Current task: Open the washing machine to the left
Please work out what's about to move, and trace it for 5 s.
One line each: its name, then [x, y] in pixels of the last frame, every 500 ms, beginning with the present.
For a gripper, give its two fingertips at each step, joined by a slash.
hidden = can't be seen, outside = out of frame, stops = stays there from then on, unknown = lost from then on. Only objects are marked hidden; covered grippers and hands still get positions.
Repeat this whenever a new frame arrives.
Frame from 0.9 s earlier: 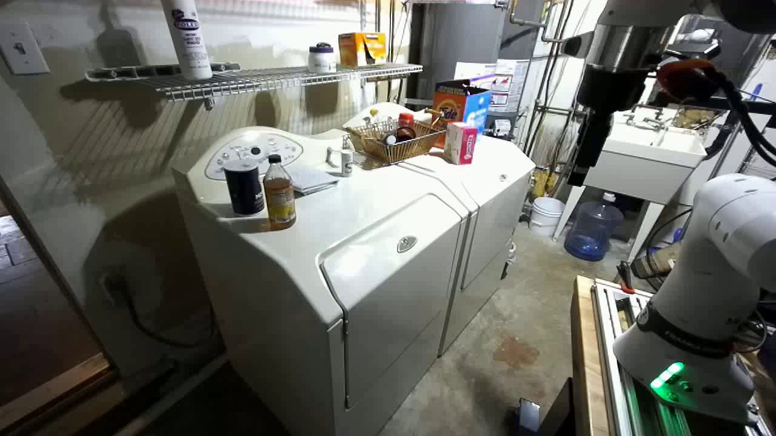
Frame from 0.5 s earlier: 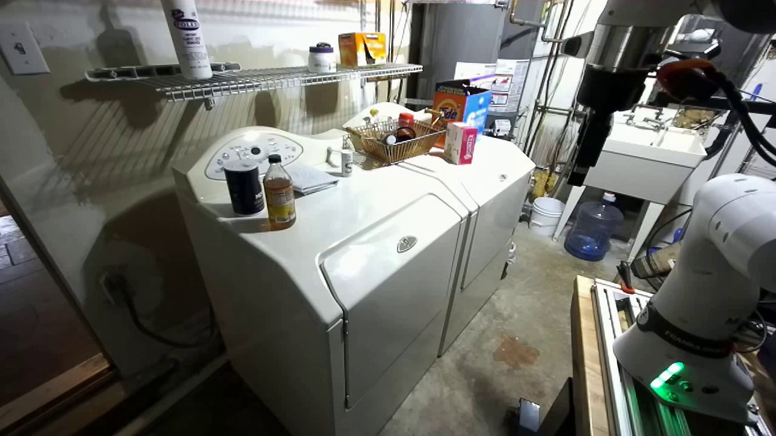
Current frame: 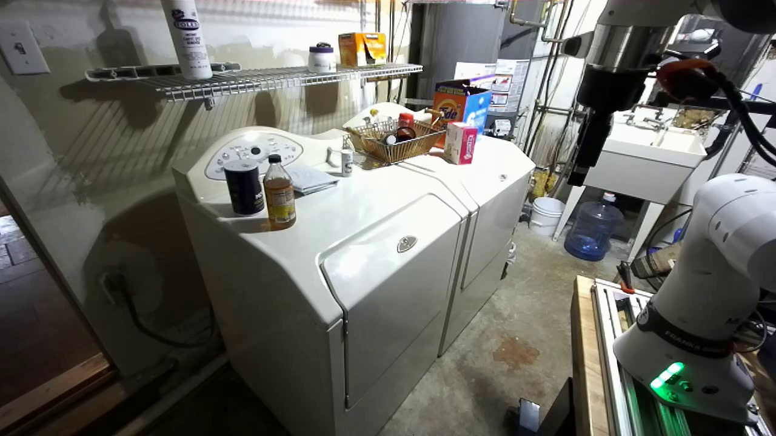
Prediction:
gripper: [576, 161]/[572, 181] [531, 158]/[536, 176] [469, 175]/[481, 191] [428, 187]/[444, 204] [422, 193]/[438, 208] [415, 197]/[432, 213] [404, 209]/[422, 223] [403, 211]/[424, 221] [407, 216]/[429, 222] stops

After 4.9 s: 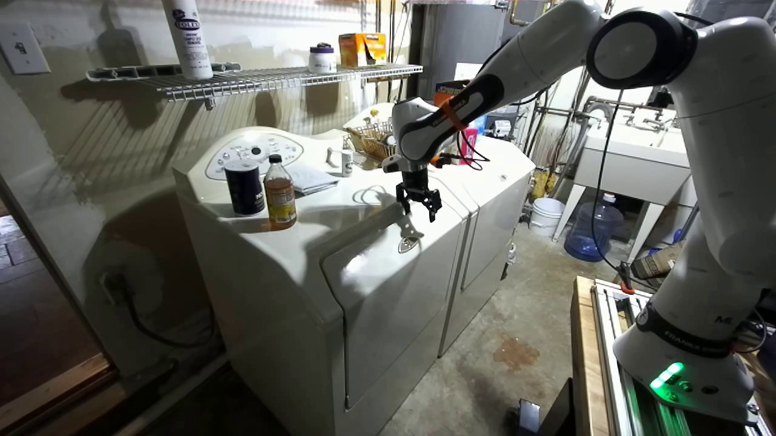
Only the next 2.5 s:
white washing machine door: [394, 287] [407, 295] [428, 311] [449, 328] [460, 336] [461, 336]
gripper: [410, 214]/[432, 221] [431, 220]/[454, 225] [475, 230]/[499, 233] [452, 215]/[472, 225] [448, 207]/[457, 220] [446, 190]/[442, 201]

